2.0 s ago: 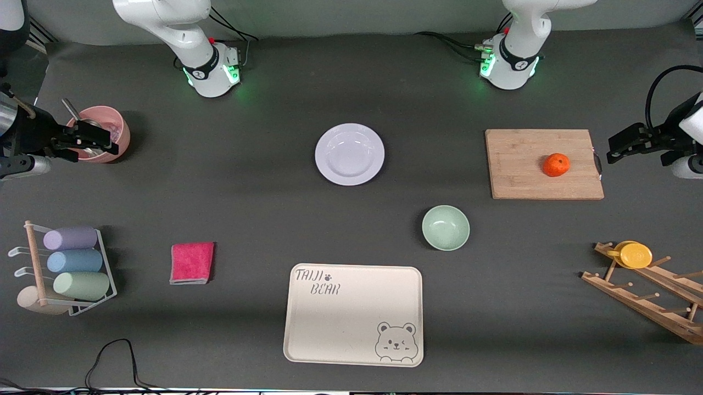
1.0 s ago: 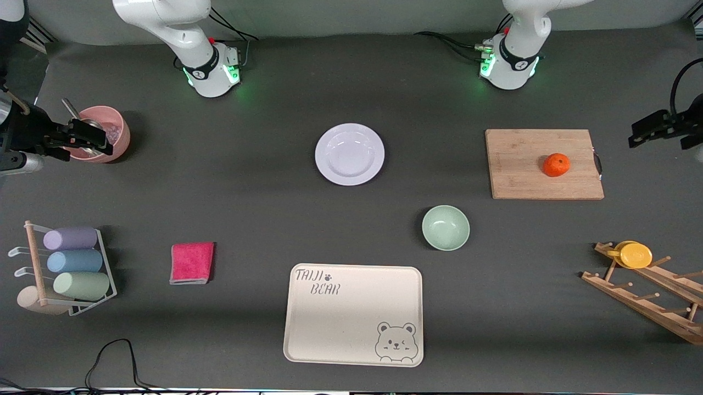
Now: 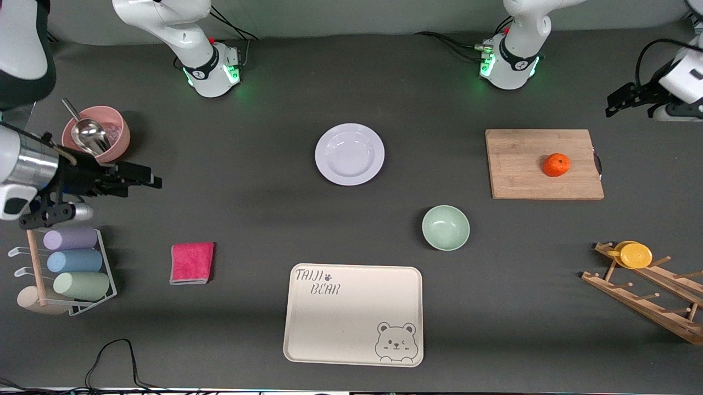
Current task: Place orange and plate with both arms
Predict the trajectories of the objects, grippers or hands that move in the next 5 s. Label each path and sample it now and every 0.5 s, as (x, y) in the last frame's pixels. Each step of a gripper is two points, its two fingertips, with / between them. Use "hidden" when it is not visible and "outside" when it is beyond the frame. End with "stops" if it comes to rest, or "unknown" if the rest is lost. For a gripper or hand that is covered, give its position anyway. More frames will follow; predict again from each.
orange: (557, 165) (557, 165) (557, 165) (557, 165) (555, 166) (556, 165) (572, 154) (518, 144) (418, 140) (370, 142) (355, 148)
robot's left gripper: (608, 114)/(647, 114) (576, 139)/(609, 140) (555, 157)/(586, 158) (547, 163)/(577, 165) (541, 165)/(569, 166) (545, 167)/(566, 168) (576, 156)/(601, 157) (501, 146)/(528, 145) (401, 140)/(425, 138) (353, 142)/(375, 138) (342, 149)/(362, 145)
robot's right gripper: (129, 193)/(160, 185) (143, 206)/(171, 200) (151, 212)/(170, 210) (172, 212)/(176, 215) (184, 222)/(183, 228) (201, 226)/(196, 226) (221, 210)/(213, 207) (240, 195)/(230, 191) (251, 189)/(241, 182) (268, 184)/(261, 177) (271, 173)/(266, 165)

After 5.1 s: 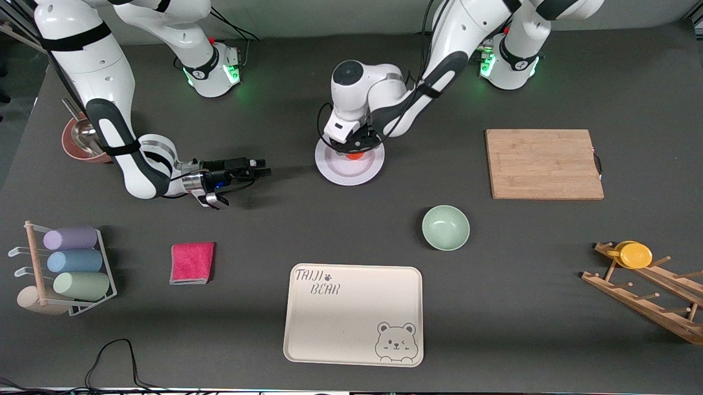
robot's left gripper: (343, 151)/(362, 147) (339, 154)/(363, 149) (339, 161)/(366, 155) (372, 154)/(406, 146) (473, 182)/(513, 173) (549, 200)/(591, 191) (595, 204)/(637, 198) (606, 184)/(654, 182) (607, 169)/(655, 166) stops
robot's right gripper: (272, 171)/(267, 163) (273, 169)/(268, 160) (275, 173)/(273, 163) (289, 171)/(288, 159) (306, 166)/(306, 152) (315, 164)/(315, 149) (317, 164)/(318, 149) (320, 165)/(321, 148) (321, 166)/(324, 151) (320, 165)/(322, 159) (320, 164)/(321, 162)

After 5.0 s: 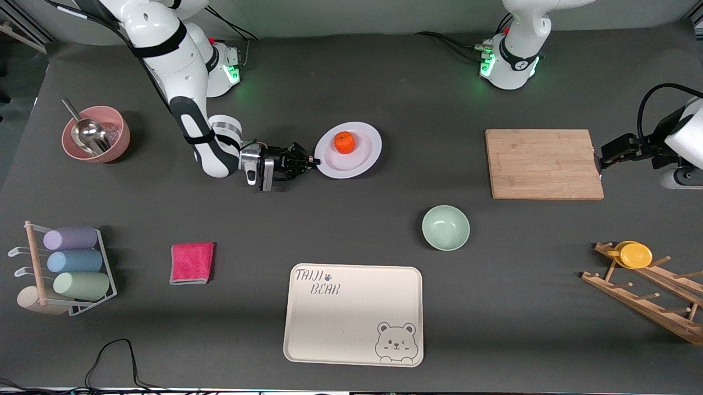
orange: (345, 143) (346, 148) (346, 150) (349, 146) (353, 142) (348, 151) (341, 173) (332, 209) (328, 241) (327, 271) (327, 296)
pale lavender plate: (348, 150) (349, 156) (350, 159) (353, 155) (356, 150) (351, 162) (344, 185) (335, 223) (330, 255) (328, 284) (327, 309)
robot's right gripper: (320, 164)/(321, 162) (320, 167)/(321, 165) (321, 168)/(321, 167) (325, 162)/(325, 162) (327, 159)/(327, 159) (323, 163)/(323, 162) (312, 191)/(312, 191) (300, 229)/(299, 229) (288, 268)/(288, 268) (288, 292)/(287, 292) (293, 311)/(293, 311)

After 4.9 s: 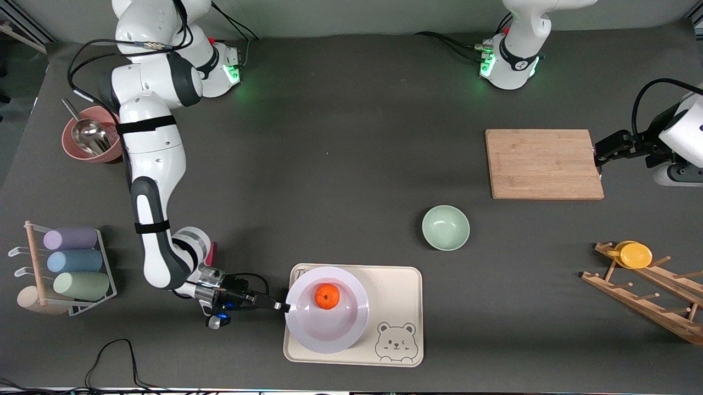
orange: (326, 296) (334, 296) (341, 296) stops
pale lavender plate: (326, 309) (333, 309) (340, 308) stops
robot's right gripper: (291, 310)/(291, 310) (304, 312)/(304, 312) (307, 310)/(307, 310) (309, 309)/(309, 310) (303, 312)/(301, 313) (286, 317)/(286, 318) (249, 304)/(259, 302) (202, 269)/(222, 261) (157, 242)/(186, 237) (124, 214)/(157, 213) (92, 194)/(130, 191)

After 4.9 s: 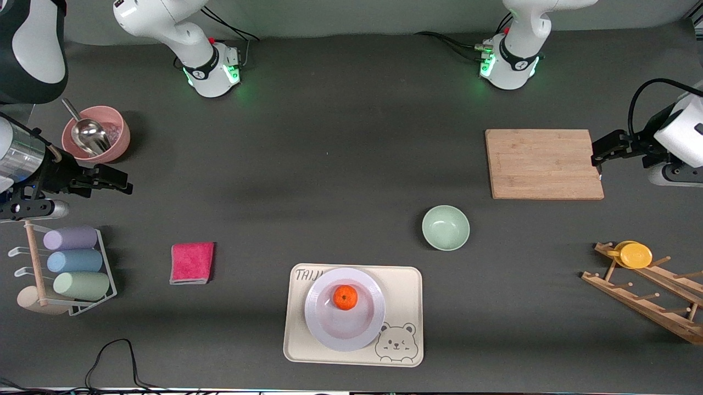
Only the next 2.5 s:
robot's right gripper: (92, 194)/(130, 190) (83, 196)/(122, 193) (73, 185)/(113, 179) (96, 176)/(136, 172) (74, 175)/(113, 174) (78, 173)/(117, 171)

